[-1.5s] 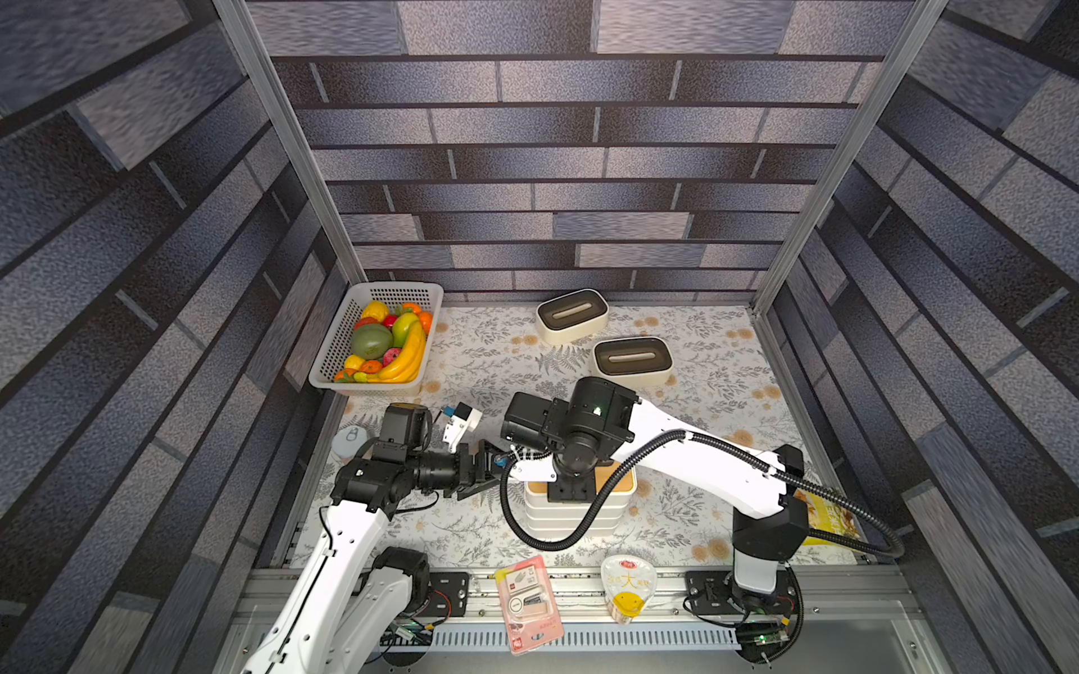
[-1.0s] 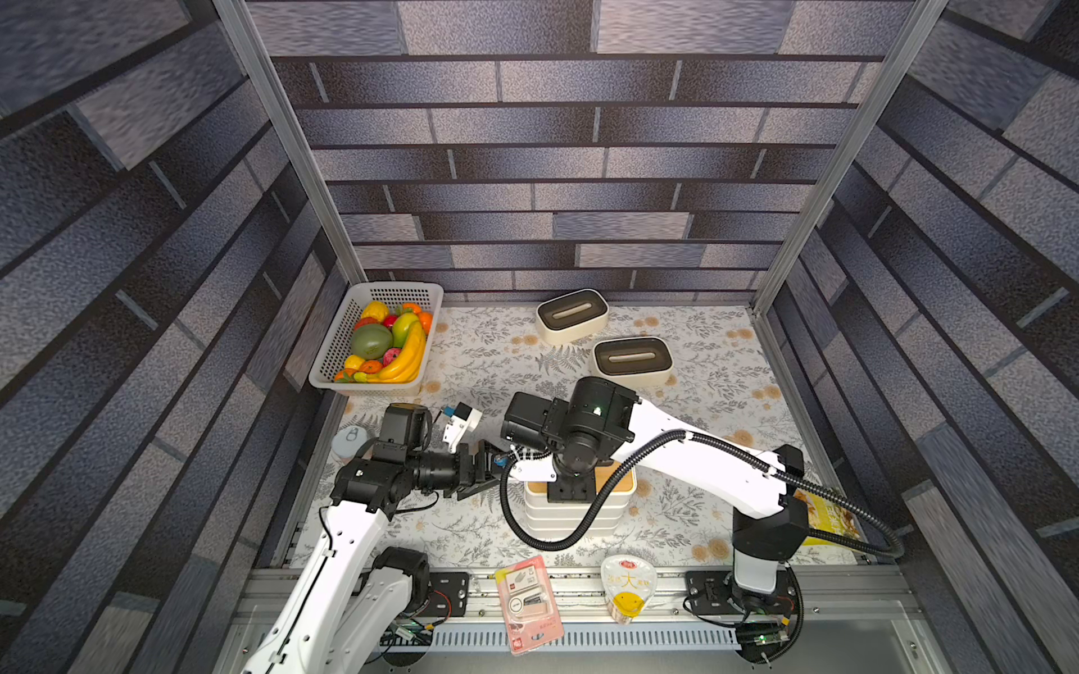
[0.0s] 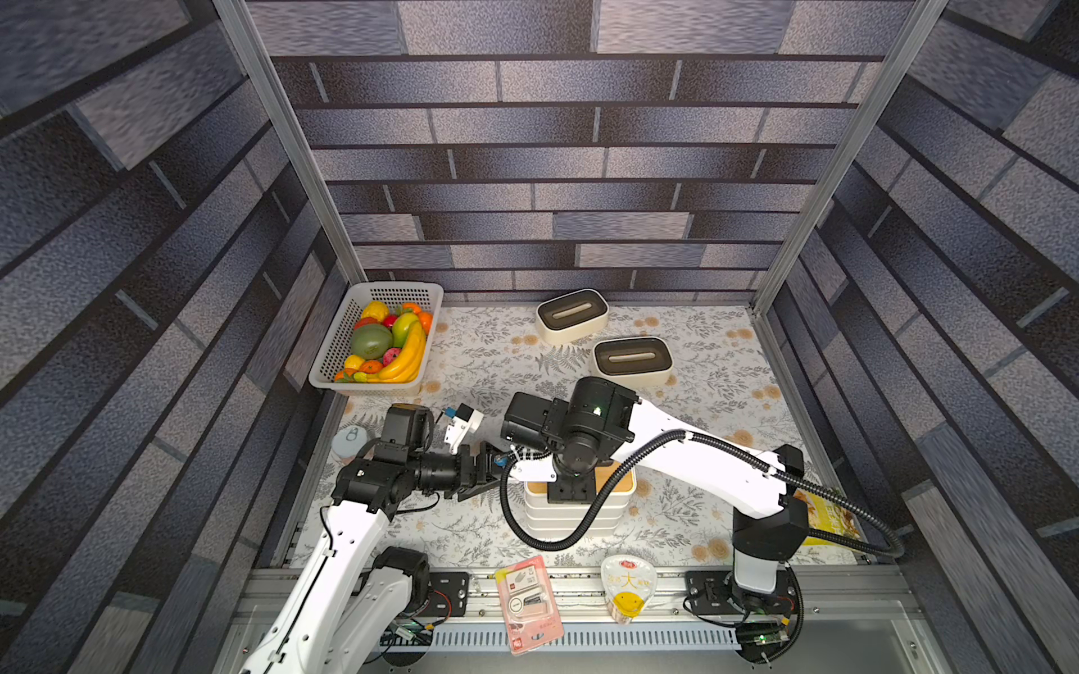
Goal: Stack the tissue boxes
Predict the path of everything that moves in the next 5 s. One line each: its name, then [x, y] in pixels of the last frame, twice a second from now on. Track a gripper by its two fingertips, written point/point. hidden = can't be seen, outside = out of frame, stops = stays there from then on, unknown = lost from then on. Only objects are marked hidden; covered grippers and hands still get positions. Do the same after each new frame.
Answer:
robot's left gripper: [501, 481]/[521, 467] [501, 481]/[521, 467] [501, 481]/[522, 468] [501, 481]/[522, 467] [491, 454]/[511, 440] [483, 396]/[513, 378] [501, 366]/[529, 348] [517, 353]/[539, 342] stops
robot's right gripper: [564, 499]/[564, 469] [564, 500]/[564, 469] [565, 499]/[564, 463] [566, 498]/[565, 458] [578, 491]/[578, 448] [637, 394]/[662, 365] [644, 366]/[659, 344] [635, 375]/[637, 352] [636, 382]/[636, 360] stops

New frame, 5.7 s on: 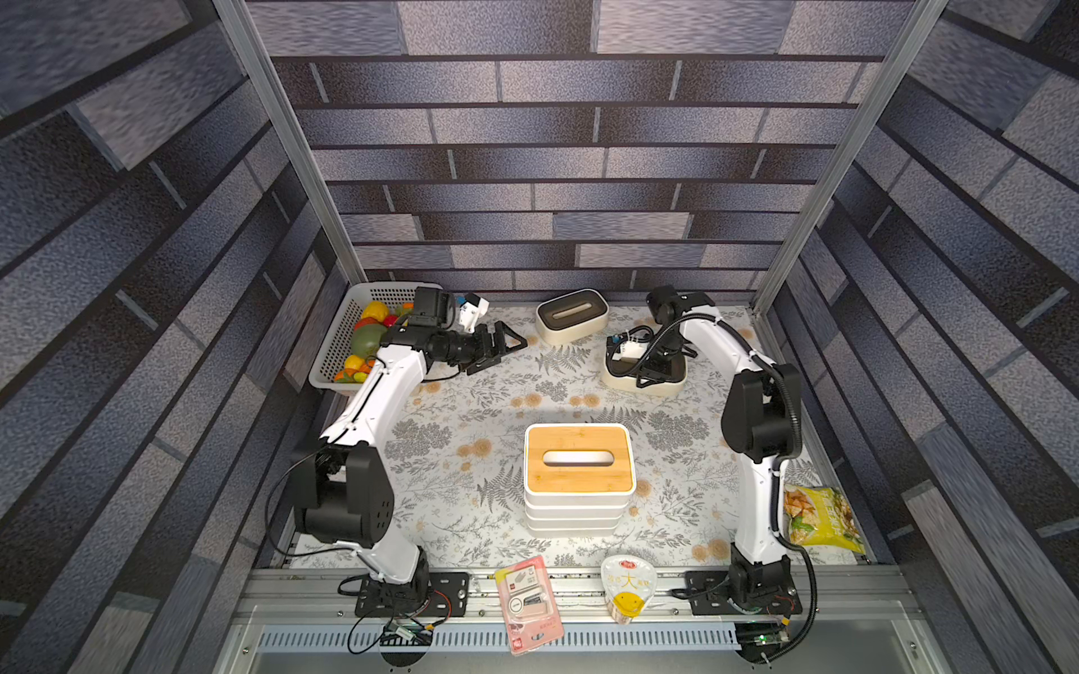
cream tissue box with dark lid: [646, 366] [659, 379] [675, 389] [676, 389] [670, 371] [663, 350] [663, 362] [638, 374] [616, 389] [606, 400] [599, 411]
robot's left gripper: [499, 358]/[524, 343] [470, 393]/[493, 370] [462, 403]/[485, 388] [458, 399]/[480, 383] [470, 401]/[494, 389] [499, 393]/[523, 384] [506, 397]/[532, 391] [495, 408]/[521, 402] [495, 418]/[517, 405] [494, 430]/[515, 418] [492, 436]/[513, 428]
robot's right gripper: [641, 384]/[642, 368] [649, 394]/[655, 377] [660, 401]/[670, 383] [662, 409]/[672, 389] [664, 401]/[674, 380] [653, 376]/[661, 354] [651, 388]/[659, 364] [626, 408]/[629, 380] [613, 422]/[615, 392] [602, 439]/[602, 408] [597, 450]/[596, 418]

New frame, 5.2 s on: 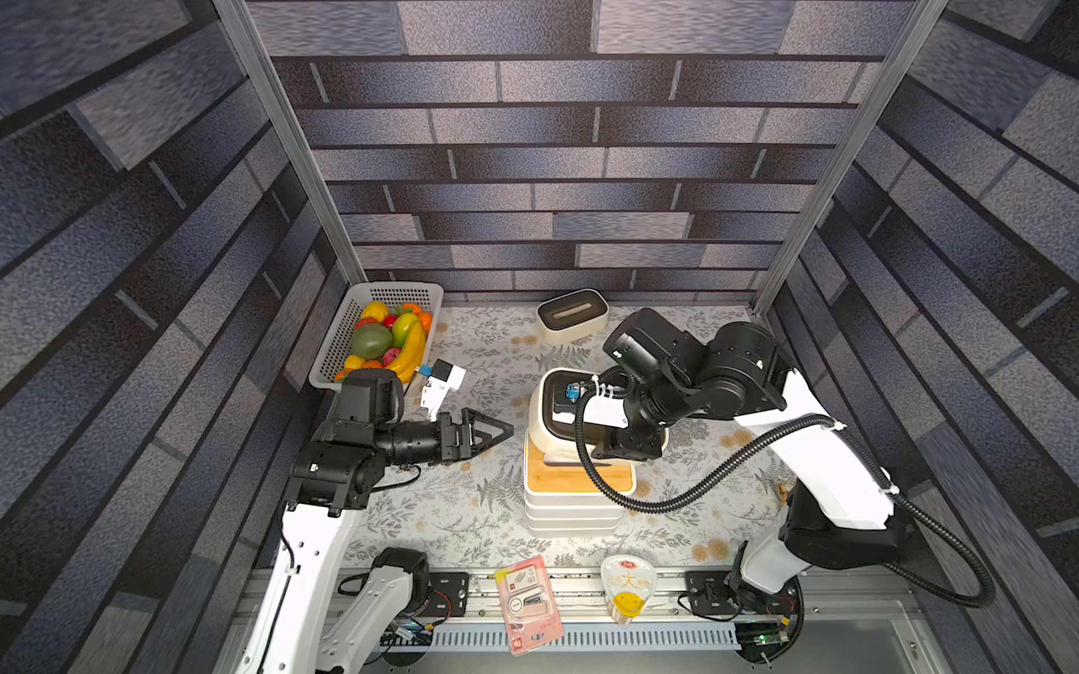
cream tissue box with dark lid: [597, 416] [593, 425] [591, 434] [590, 440] [592, 441] [592, 445] [592, 448] stops
robot's right gripper: [595, 455]/[594, 423] [590, 463]/[589, 432] [588, 472]/[586, 441] [587, 477]/[585, 445] [588, 478]/[585, 447] [588, 481]/[586, 450] [588, 481]/[586, 450] [588, 486]/[585, 455] stops

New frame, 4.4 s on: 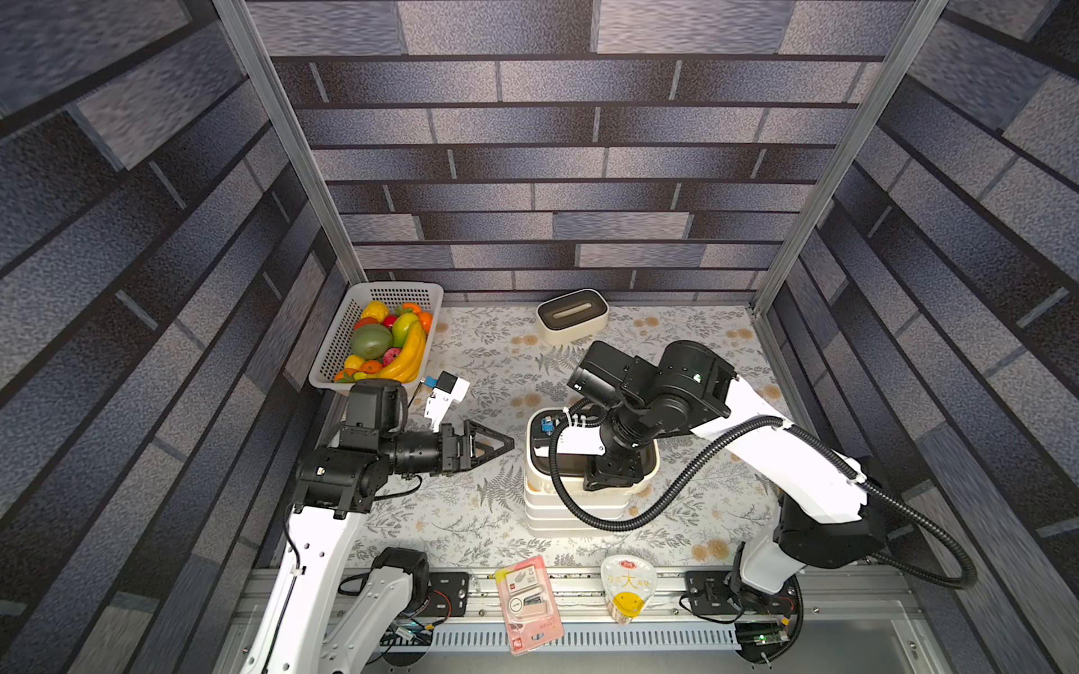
robot's left gripper: [494, 451]/[513, 443] [494, 451]/[513, 444] [494, 451]/[513, 445] [494, 451]/[513, 445] [493, 453]/[513, 447] [493, 454]/[513, 449] [493, 455]/[513, 450] [493, 455]/[513, 450] [493, 453]/[513, 447] [487, 437]/[508, 429] [481, 415]/[505, 407]
robot's right gripper: [588, 488]/[585, 457] [586, 488]/[583, 458] [583, 488]/[581, 458] [580, 487]/[578, 457] [578, 488]/[576, 457] [577, 493]/[575, 458] [577, 489]/[576, 453] [577, 483]/[576, 446] [579, 476]/[578, 438] [595, 461]/[596, 417] [616, 430]/[631, 387]

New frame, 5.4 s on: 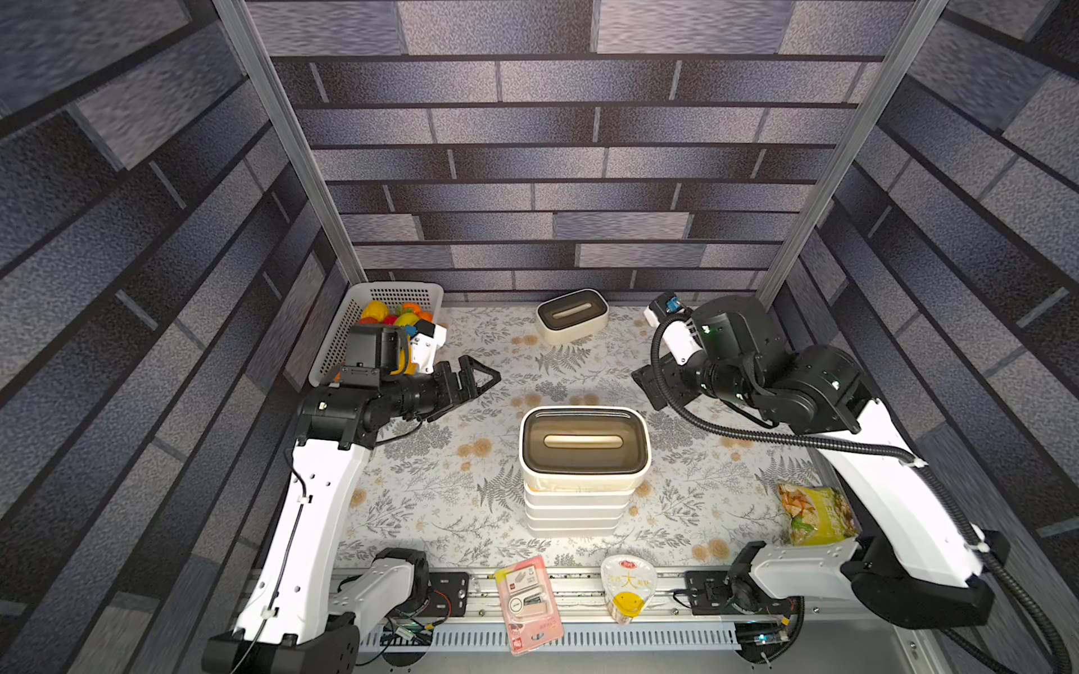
cream tissue box with dark lid: [572, 317] [572, 317] [572, 317] [572, 317] [572, 317] [572, 317] [570, 319] [555, 330] [529, 330] [501, 327] [476, 326]
robot's left gripper: [468, 395]/[500, 378] [492, 341]/[530, 333] [542, 318]/[561, 321] [558, 300]/[574, 311] [562, 314]/[577, 326] [565, 314]/[581, 330] [558, 318]/[572, 335] [548, 327]/[561, 341] [534, 345]/[544, 355] [494, 320]/[507, 329] [473, 335]/[489, 348]
robot's right gripper: [635, 373]/[679, 345] [637, 351]/[679, 353] [631, 366]/[664, 378] [628, 388]/[661, 397] [624, 385]/[655, 393] [622, 386]/[651, 394] [620, 388]/[650, 396] [620, 389]/[648, 398] [620, 389]/[648, 397] [628, 375]/[658, 383] [652, 372]/[686, 380]

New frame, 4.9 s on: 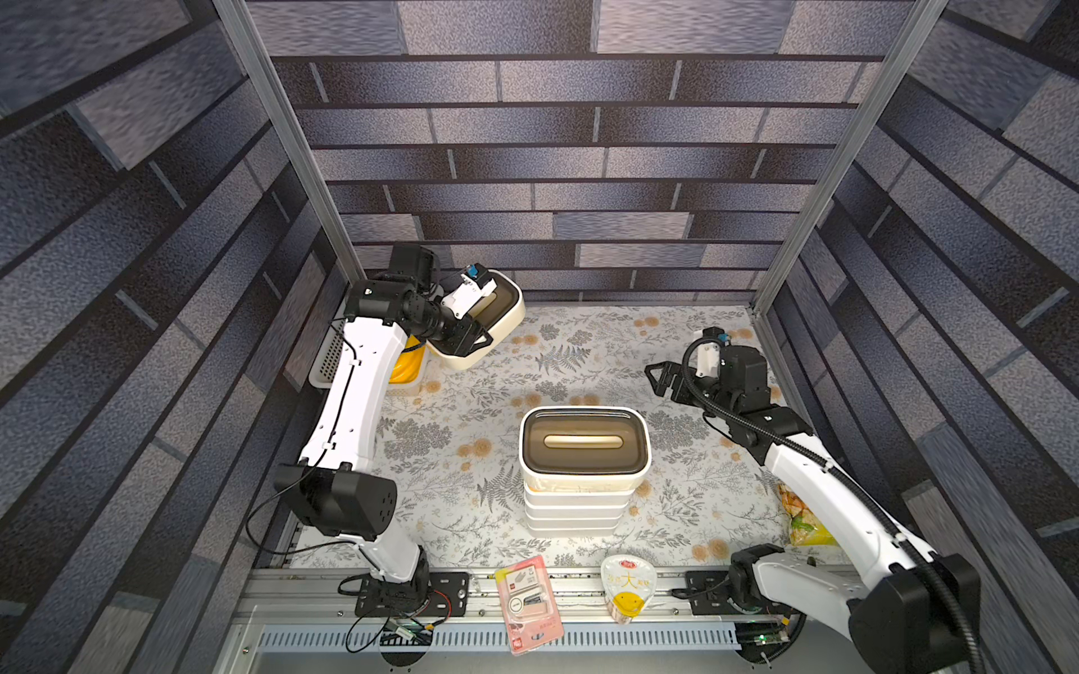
cream tissue box with dark lid: [475, 320] [485, 345] [508, 353] [531, 340] [554, 335] [556, 349] [568, 381] [577, 396] [585, 410] [588, 420] [588, 423]
robot's left gripper: [472, 328]/[488, 340] [481, 359]/[498, 377] [500, 363]/[516, 384] [527, 345]/[538, 367] [548, 346]/[556, 369] [545, 363]/[551, 394] [557, 393]/[563, 425] [568, 412]/[574, 448] [573, 419]/[577, 453] [578, 424]/[581, 458] [580, 428]/[583, 462]
robot's right gripper: [647, 368]/[681, 377] [654, 363]/[685, 371] [646, 348]/[671, 356] [620, 327]/[638, 336] [608, 321]/[624, 331] [622, 338]/[637, 341] [636, 376]/[648, 374] [649, 402]/[661, 398] [646, 412]/[657, 408] stops

